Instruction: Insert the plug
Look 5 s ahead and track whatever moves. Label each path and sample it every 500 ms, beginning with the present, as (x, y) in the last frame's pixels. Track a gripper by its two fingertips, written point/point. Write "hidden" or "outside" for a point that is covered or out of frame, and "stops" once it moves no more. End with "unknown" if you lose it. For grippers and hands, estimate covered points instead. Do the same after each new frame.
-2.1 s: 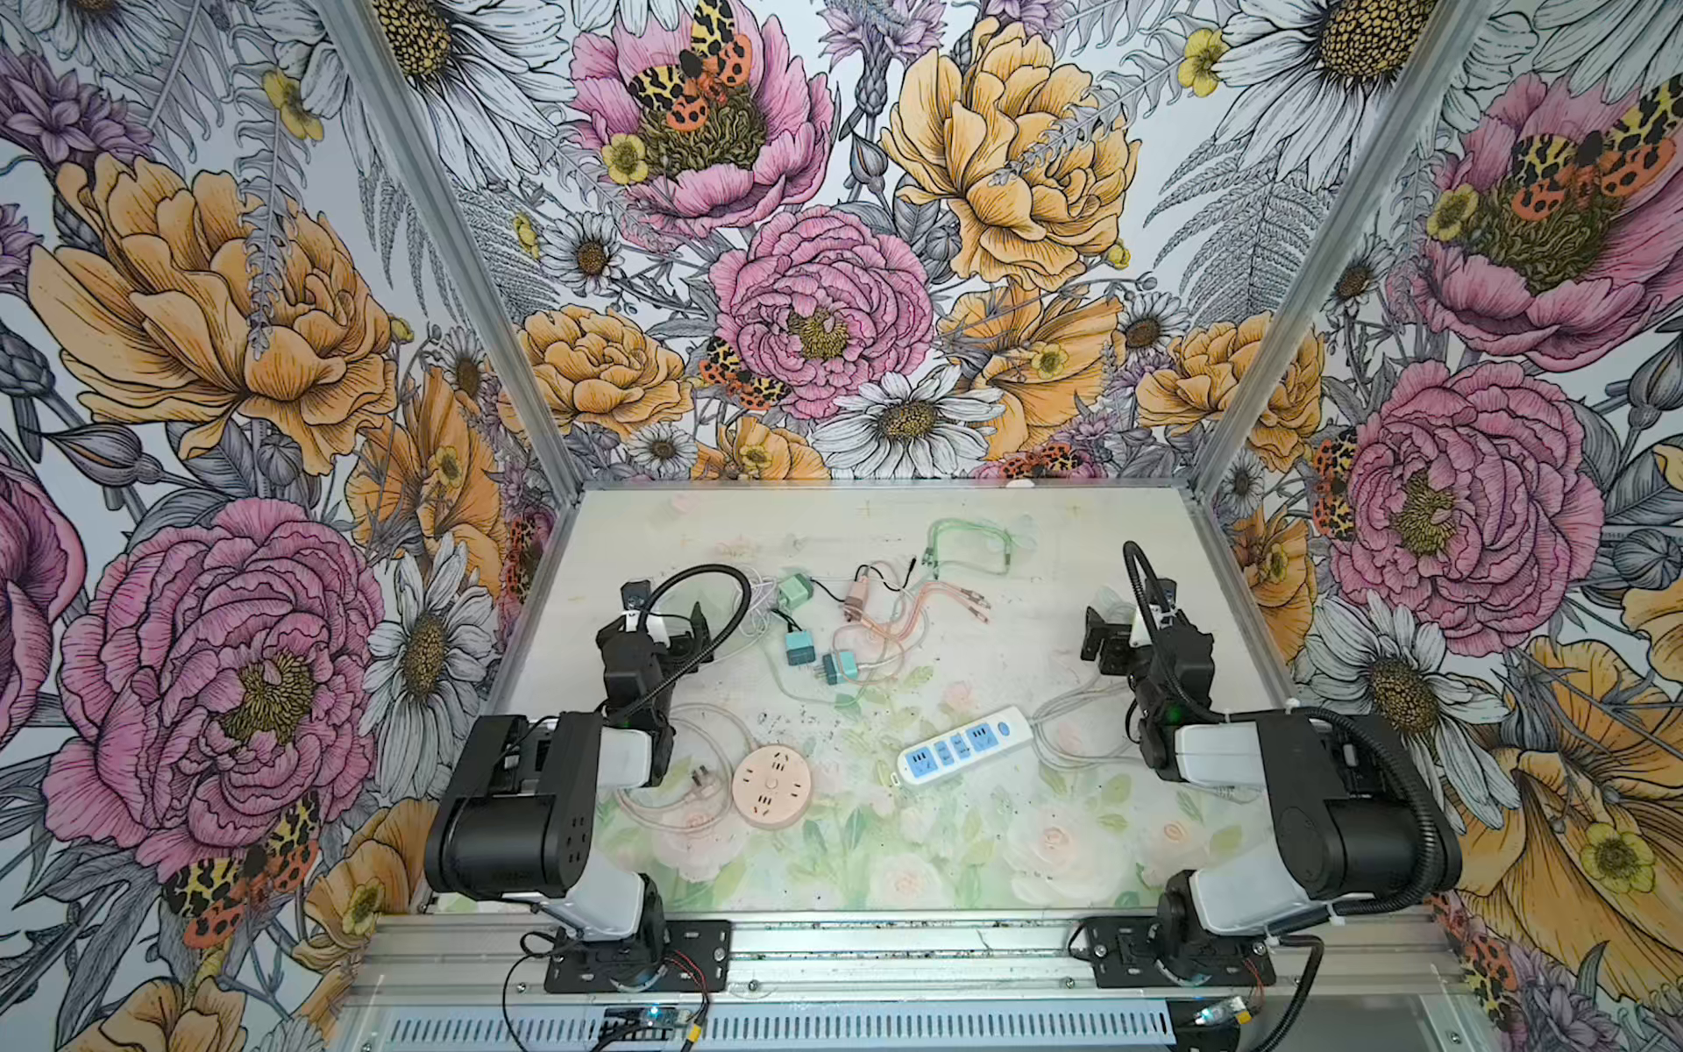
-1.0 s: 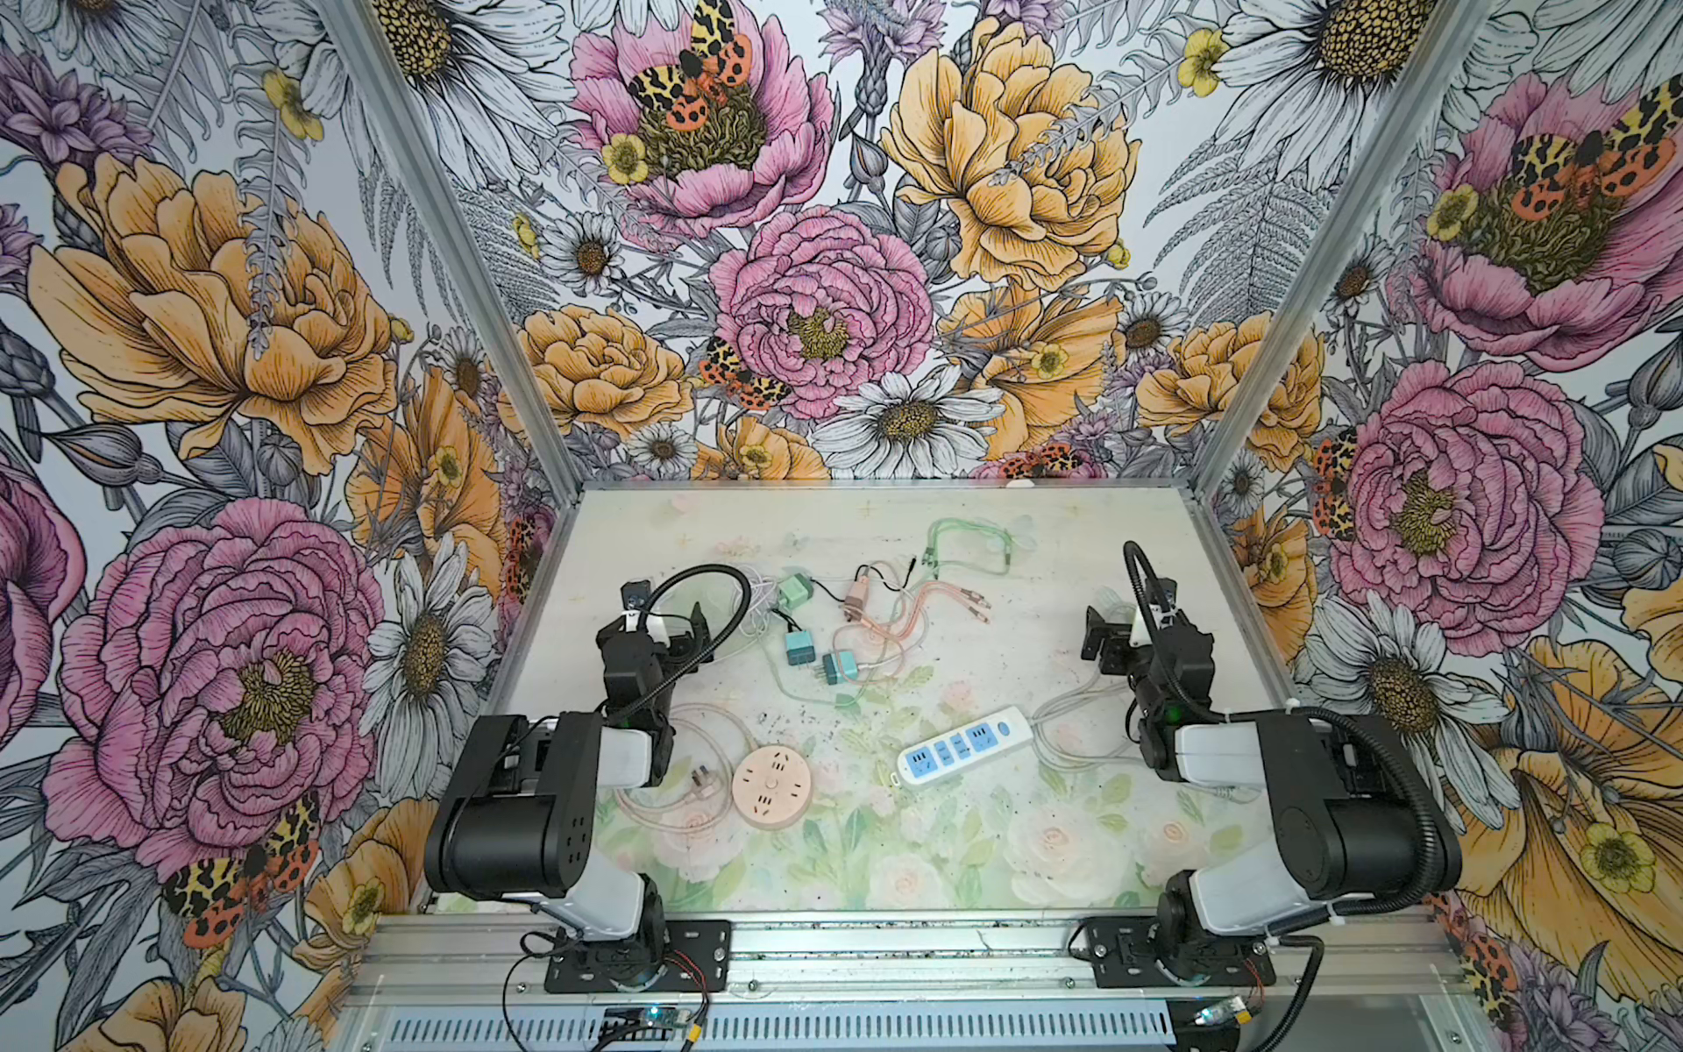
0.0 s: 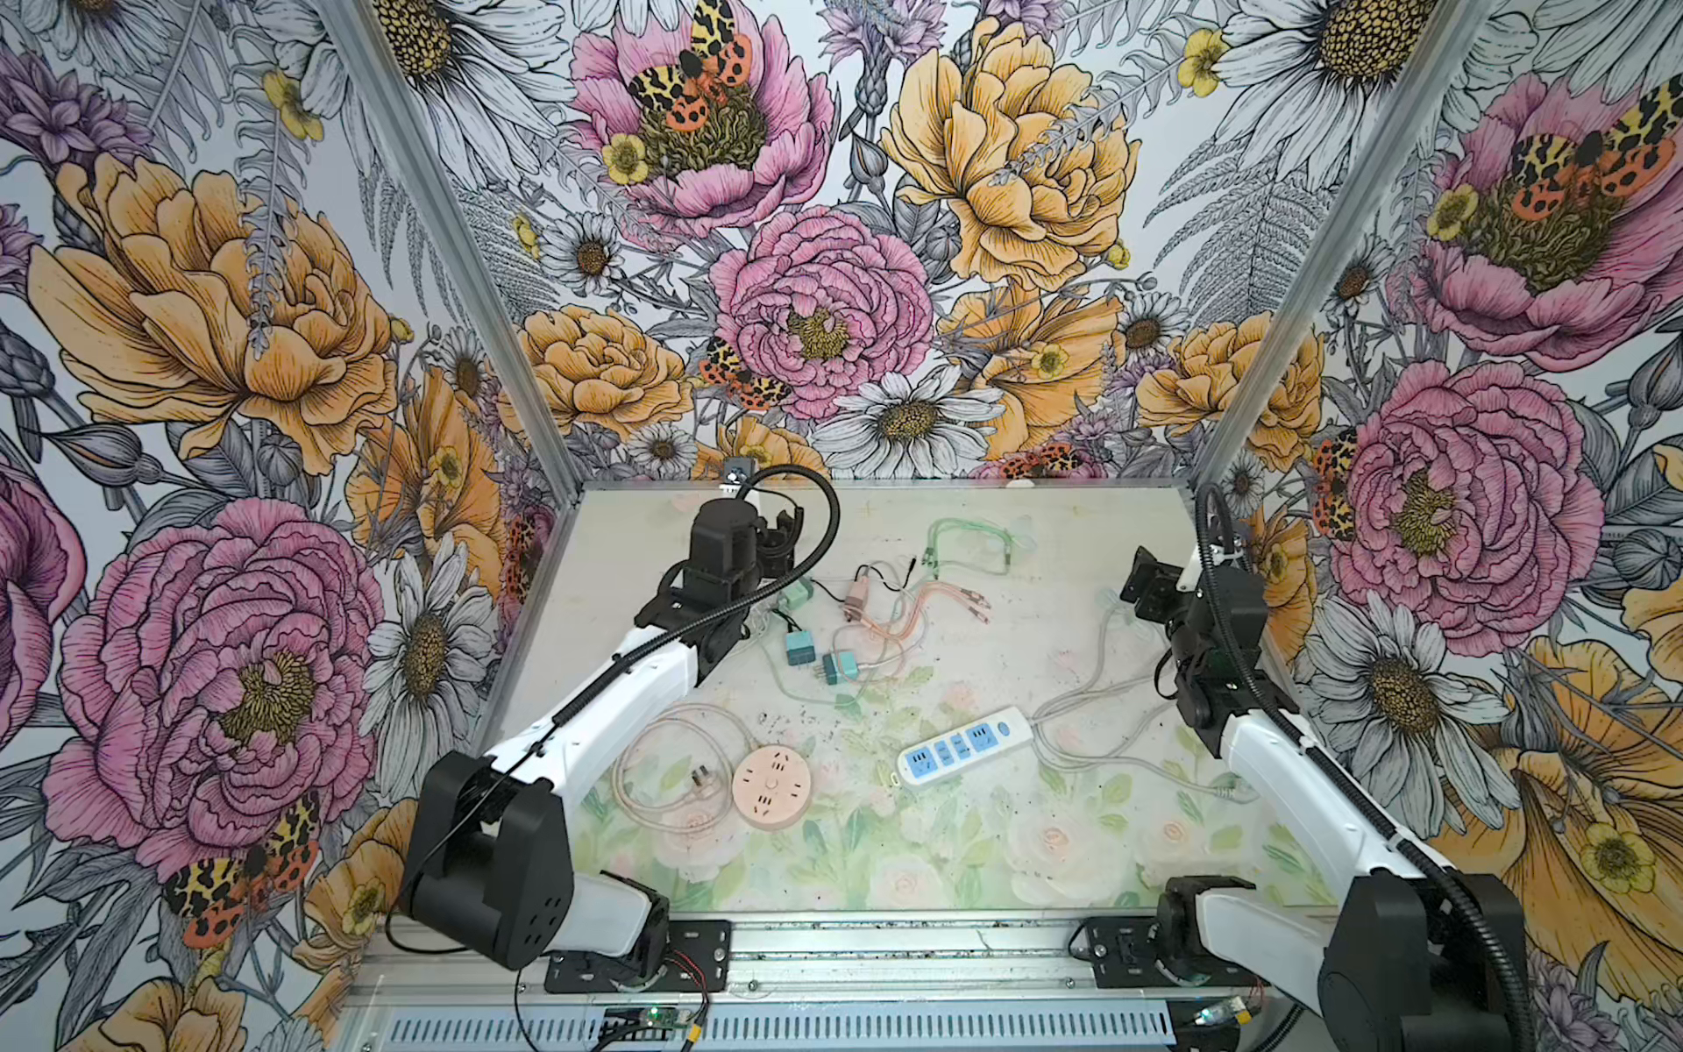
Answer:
pink plug adapter: (857, 600) hidden hidden hidden hidden hidden hidden hidden (900, 609) (902, 636) (913, 650)
left gripper: (760, 518)/(799, 510) (793, 549)/(830, 547) (826, 579)/(861, 585) (844, 600)/(873, 608) (847, 606)/(872, 613) (842, 601)/(864, 605) (851, 600)/(869, 605) (872, 605)/(885, 615) (891, 612)/(900, 625) (891, 642)/(902, 657) (902, 652)/(913, 665)
right gripper: (1139, 550)/(1175, 568) (1132, 566)/(1167, 581) (1126, 583)/(1158, 594) (1120, 591)/(1151, 601) (1116, 592)/(1146, 602) (1083, 592)/(1104, 615) (1051, 595)/(1056, 626) (1032, 602)/(1020, 630) (1013, 608)/(984, 635) (976, 618)/(960, 655) (957, 631)/(944, 665)

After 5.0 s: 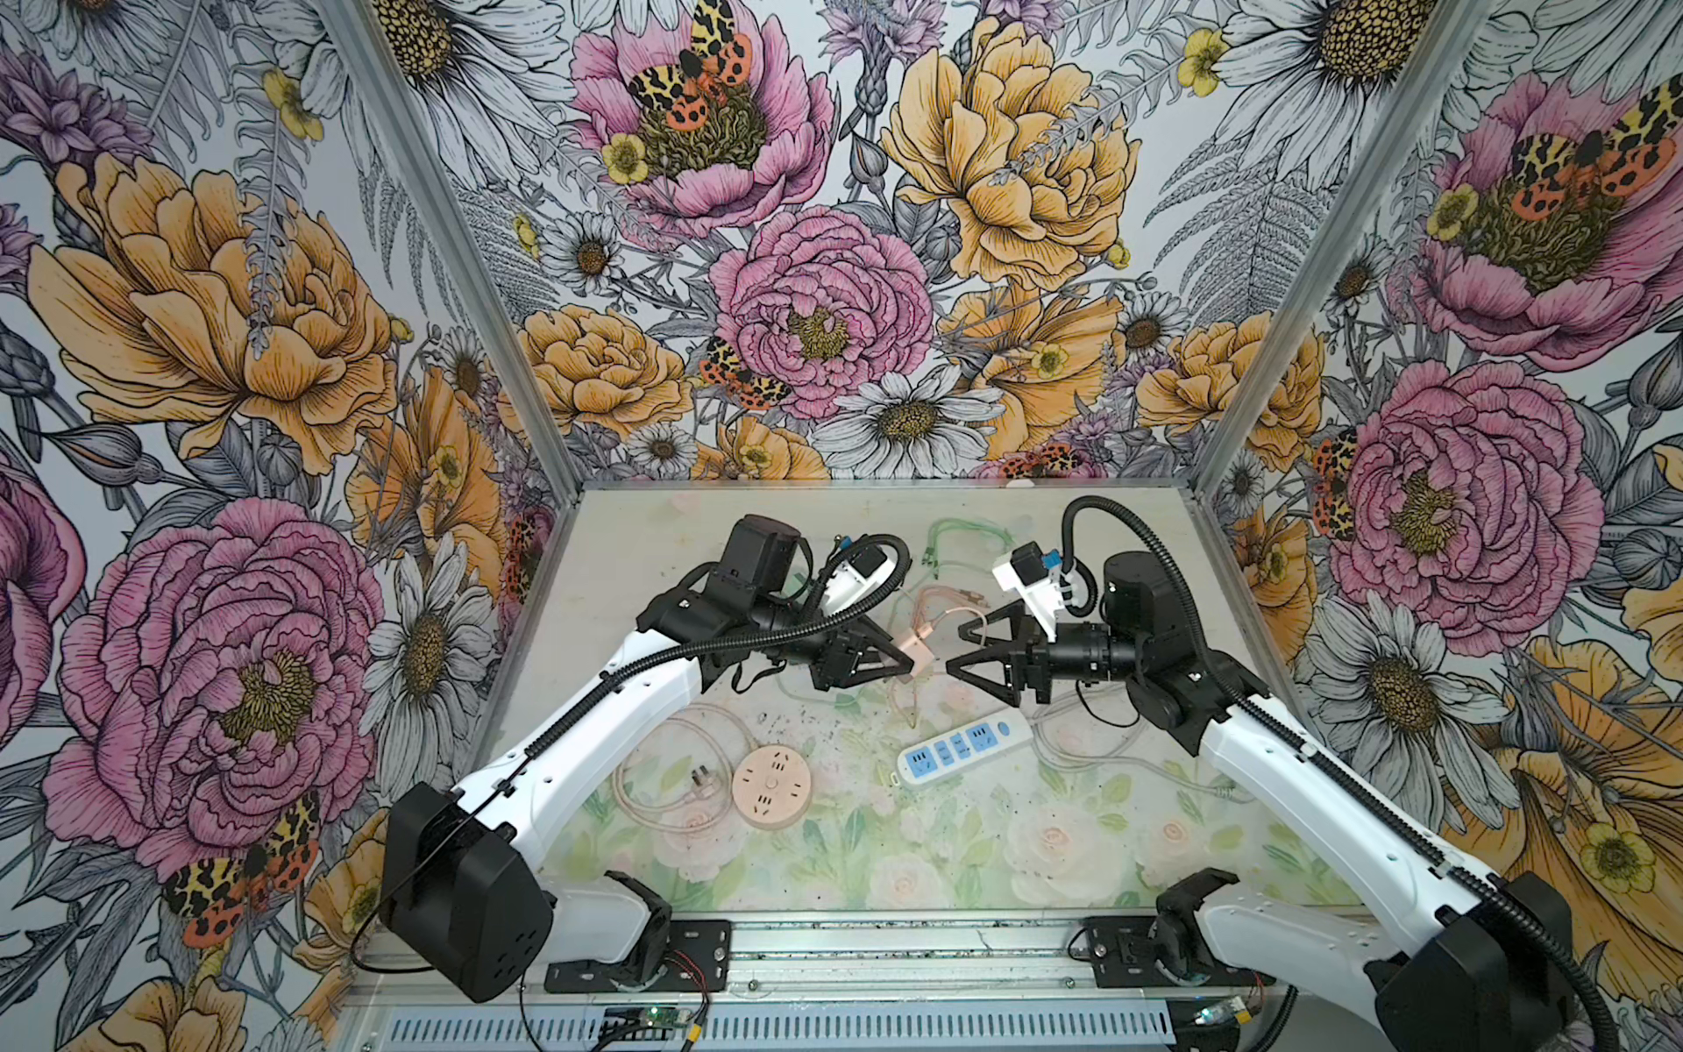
pink plug adapter: (913, 650) (923, 652) (928, 655) (931, 658) (937, 654) (961, 623) (1020, 581) (1039, 576) (1052, 589) (1055, 618) hidden
left gripper: (902, 652)/(913, 665) (913, 657)/(923, 673) (918, 663)/(928, 679) (920, 665)/(931, 679) (914, 660)/(929, 680) (887, 647)/(908, 679) (878, 686)/(899, 707) (941, 697)/(957, 715) (997, 684)/(1007, 694) (960, 623)/(970, 631) (963, 626)/(973, 634)
right gripper: (957, 631)/(944, 665) (944, 639)/(934, 673) (941, 647)/(928, 679) (941, 653)/(929, 679) (946, 651)/(935, 675) (976, 619)/(960, 641) (1031, 584)/(1012, 597) (1052, 579)/(1036, 586) (1062, 589)/(1047, 597) (1065, 610)/(1049, 626) (1052, 644)/(1036, 660)

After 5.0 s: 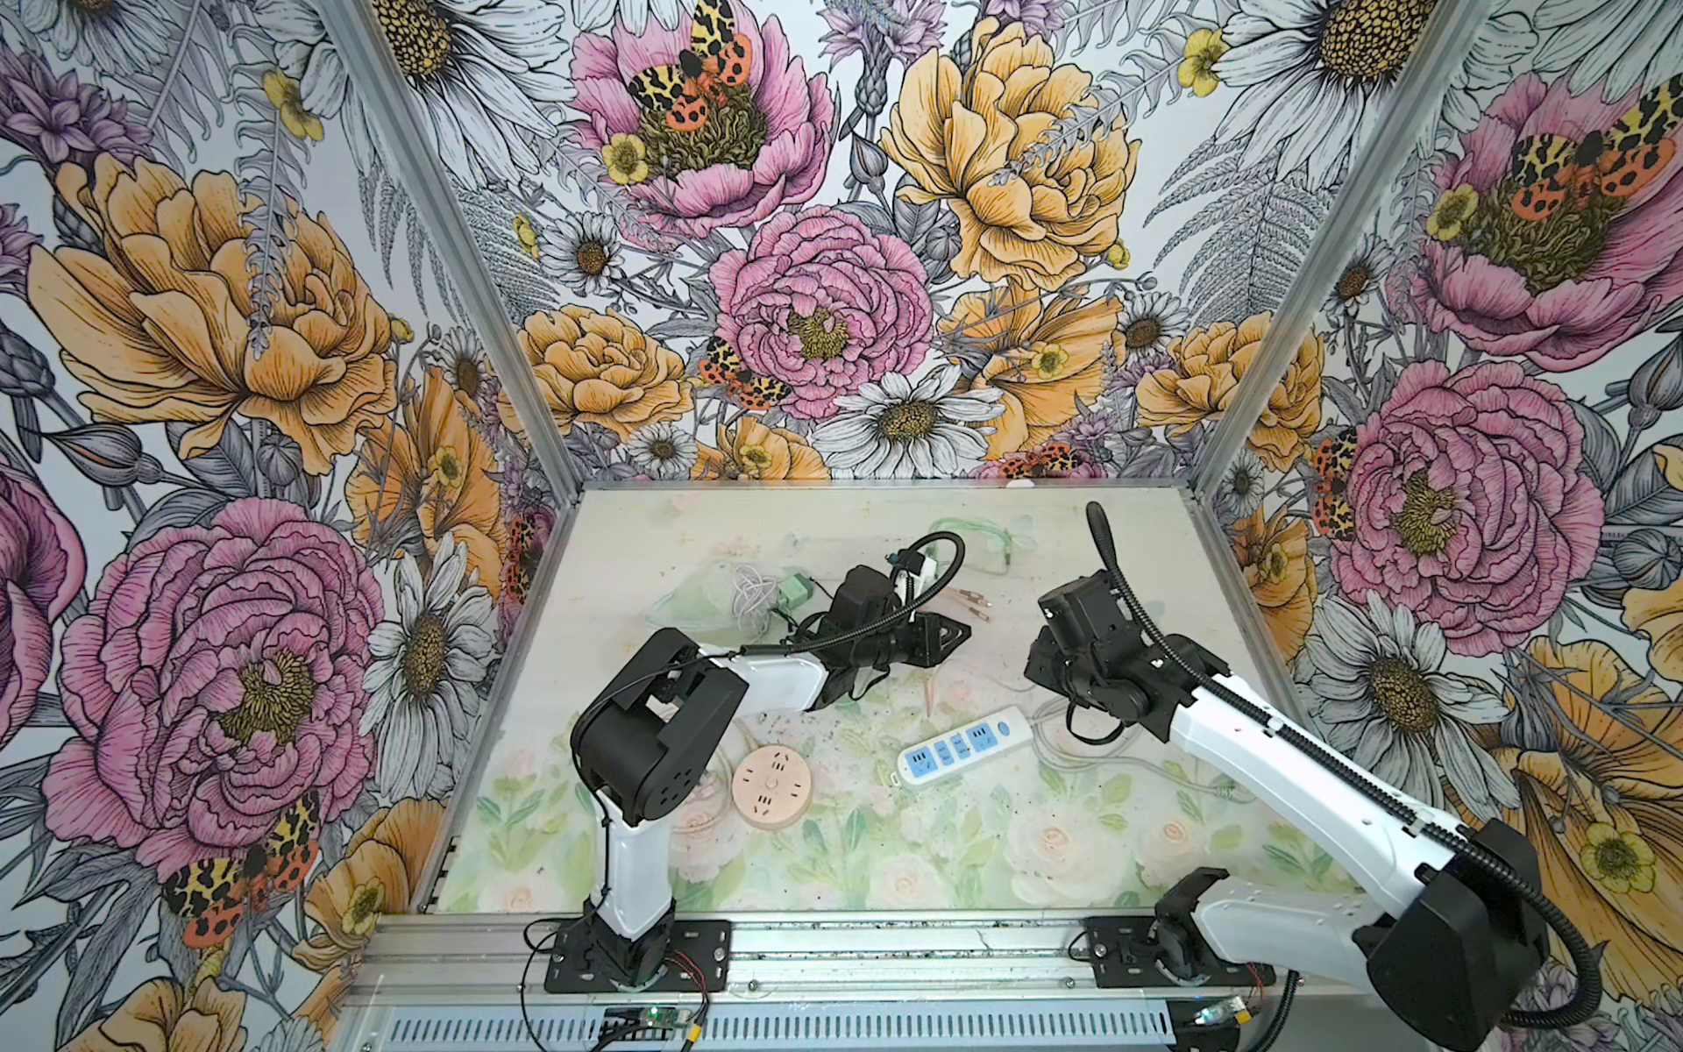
left gripper: (963, 626)/(973, 634) (938, 656)/(949, 668) (925, 667)/(930, 687) (920, 665)/(915, 697) (907, 656)/(901, 685) (894, 647)/(886, 673) (887, 660)/(877, 685) stops
right gripper: (1052, 644)/(1036, 660) (1041, 646)/(1023, 660) (1034, 654)/(1016, 665) (1031, 665)/(1012, 673) (1028, 694)/(1010, 704) (1026, 723)/(1007, 734) (1007, 730)/(991, 741) (1000, 736)/(985, 748) stops

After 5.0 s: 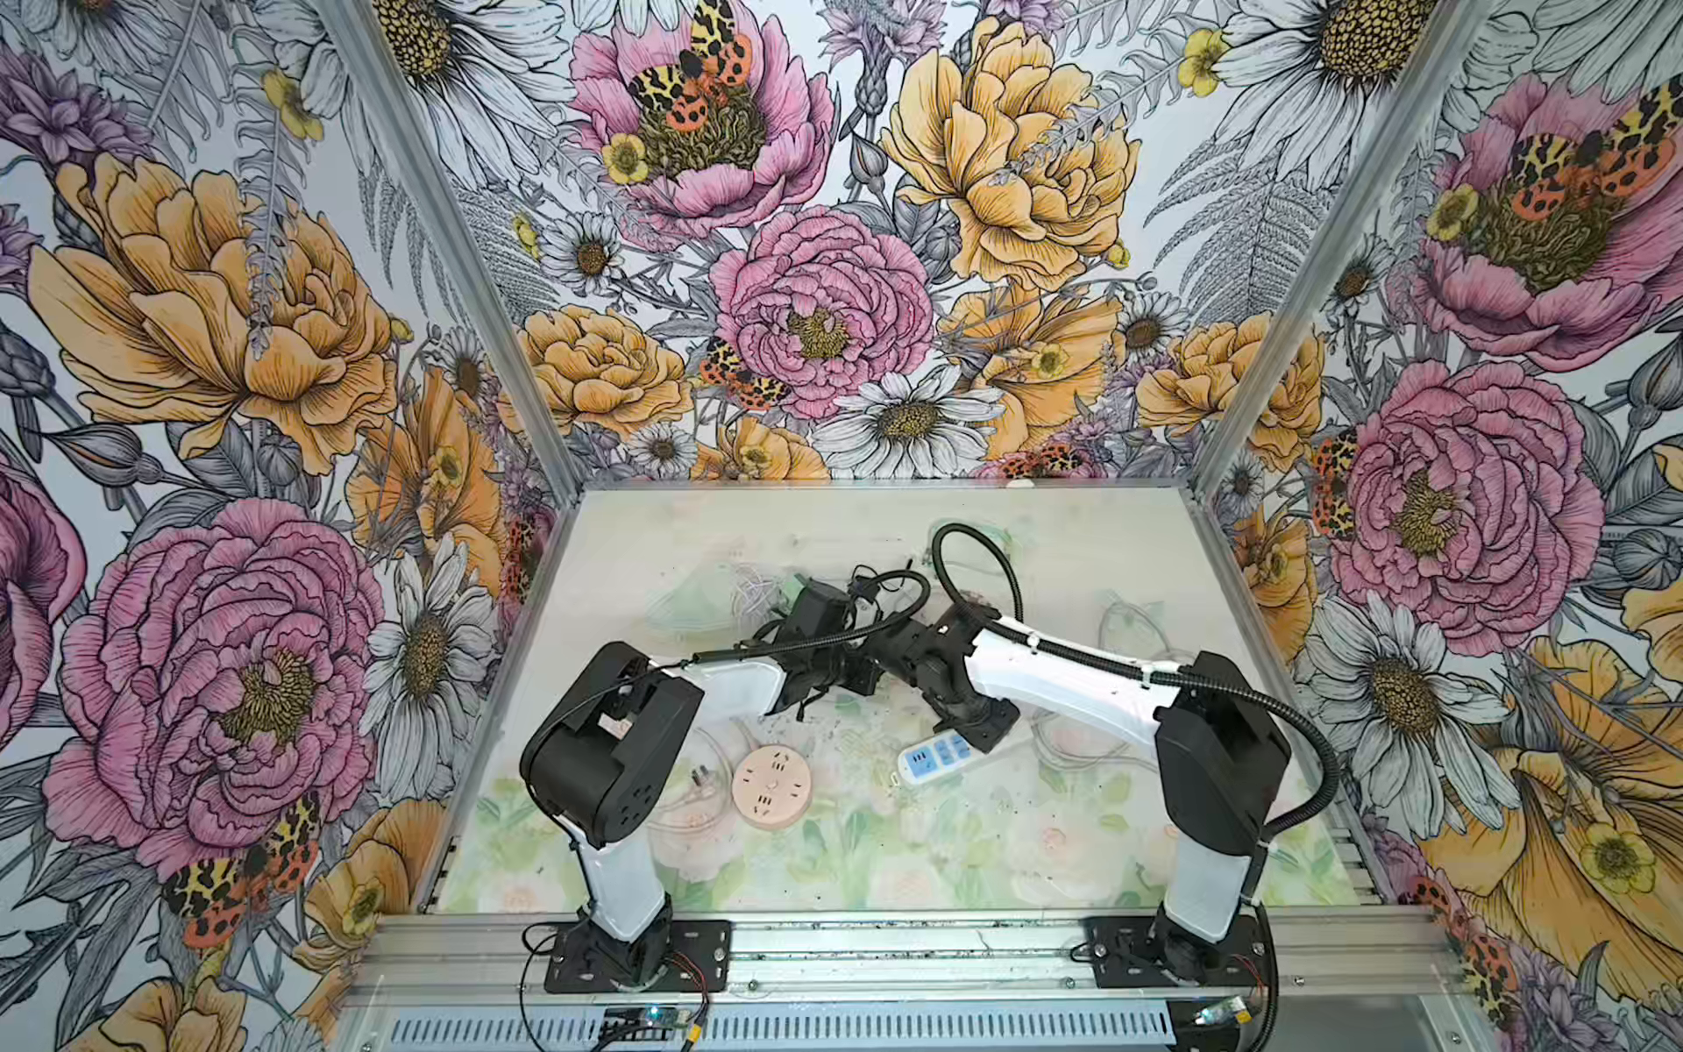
white and blue power strip: (963, 747) (963, 747) (973, 748) (992, 750) stops
left gripper: (878, 668)/(870, 692) (879, 669)/(870, 693) (887, 676)/(875, 700) (903, 697)/(885, 721) (907, 732)/(885, 756) (890, 737)/(867, 765) (876, 717)/(855, 746) stops
right gripper: (994, 736)/(978, 747) (996, 736)/(980, 747) (1006, 734)/(990, 745) (1018, 735)/(1002, 746) stops

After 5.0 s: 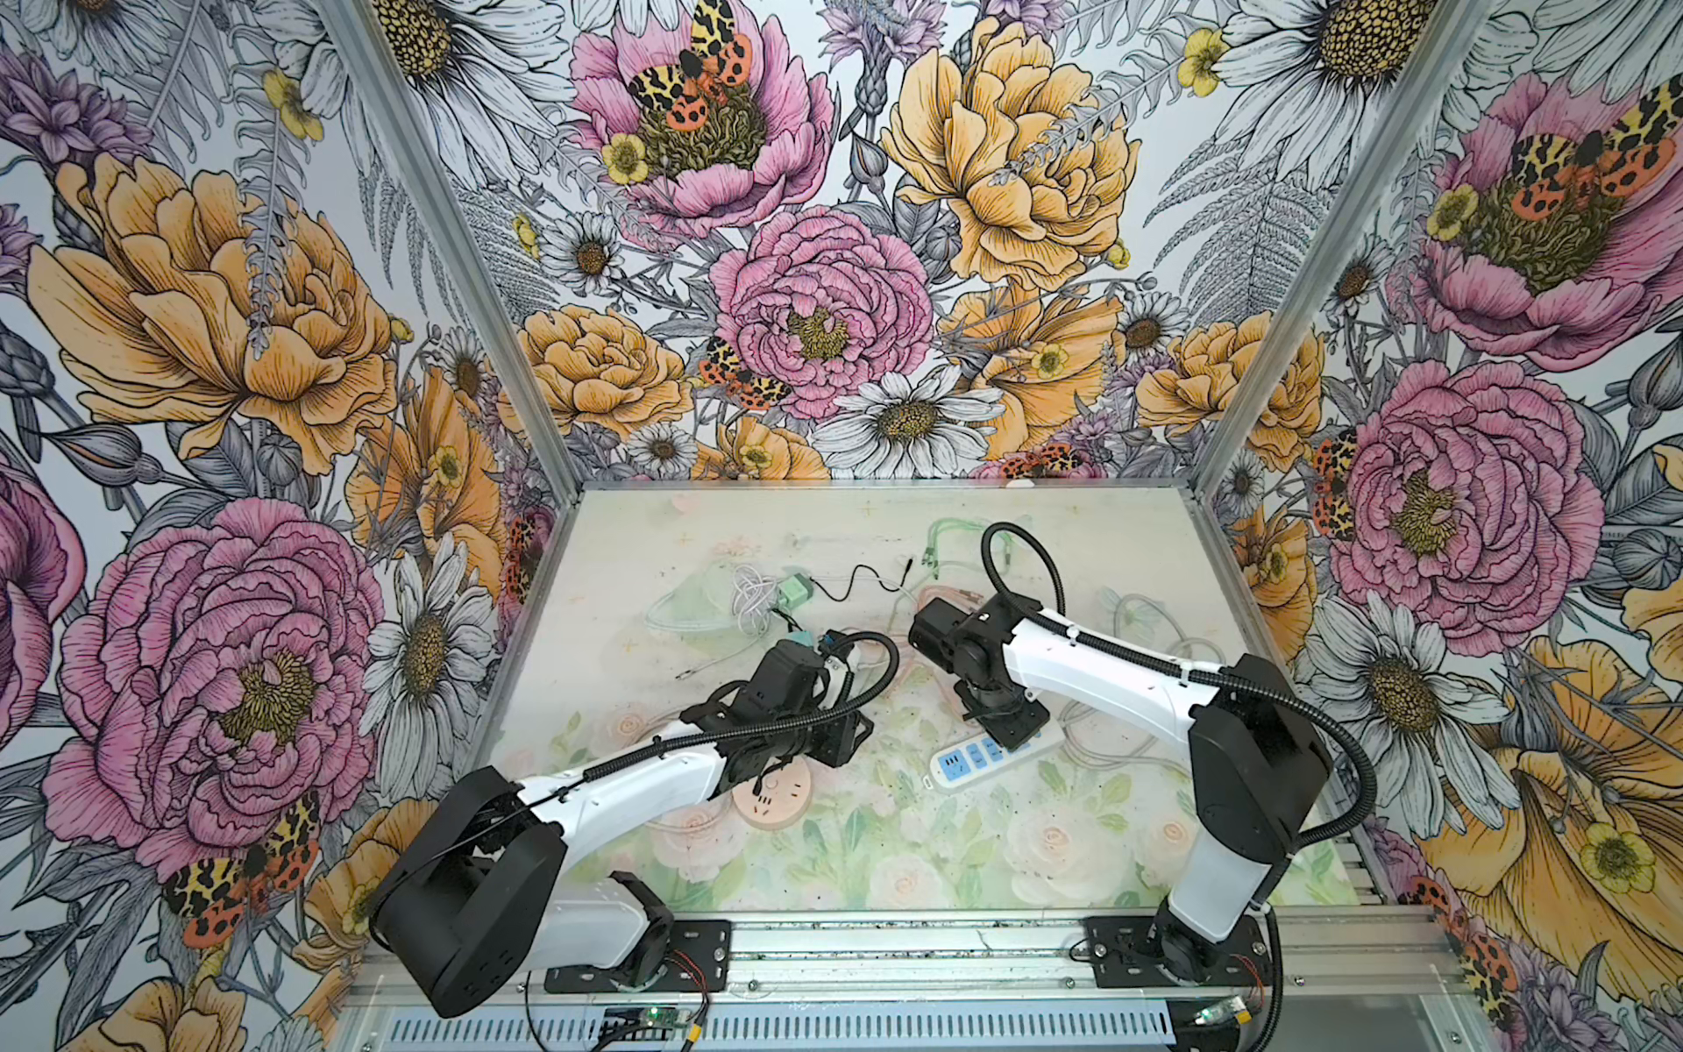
right gripper: (1026, 734)/(1010, 744) (1030, 740)/(1010, 753) (1034, 725)/(1013, 737) (1037, 714)/(1016, 713) stops

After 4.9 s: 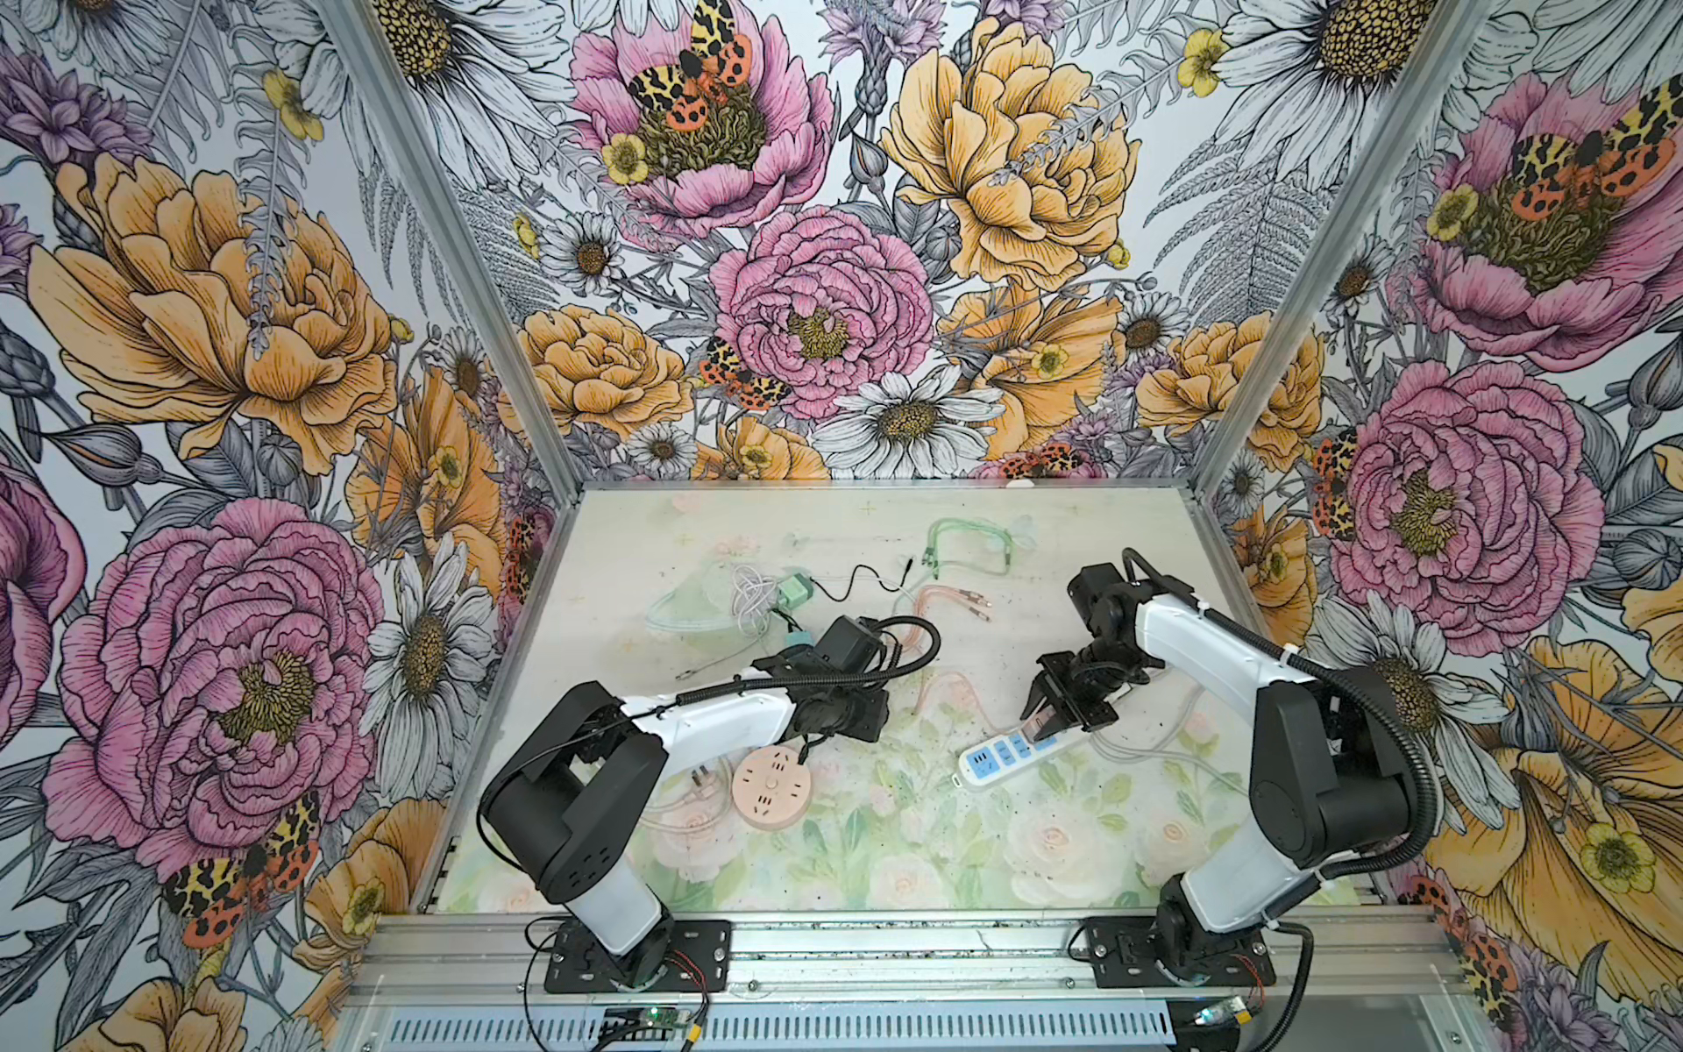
pink multi-head cable: (923, 621) (923, 621) (923, 621) (923, 621) (923, 621) (923, 621) (923, 621) (923, 621) (923, 621) (928, 619) (960, 610)
left gripper: (889, 707)/(876, 736) (889, 710)/(876, 739) (889, 710)/(876, 739) (889, 704)/(876, 733) (889, 696)/(876, 727) (893, 677)/(878, 709) (896, 659)/(881, 690) (872, 633)/(856, 662) (880, 631)/(842, 660) (890, 633)/(847, 661) (928, 594)/(899, 613)
right gripper: (1036, 736)/(1023, 715) (1036, 736)/(1023, 715) (1036, 736)/(1023, 715) (1060, 730)/(1034, 703) (1084, 719)/(1045, 689) (1126, 711)/(1090, 676) (1167, 703)/(1136, 664) (1173, 653)/(1139, 628) (1170, 632)/(1139, 609) stops

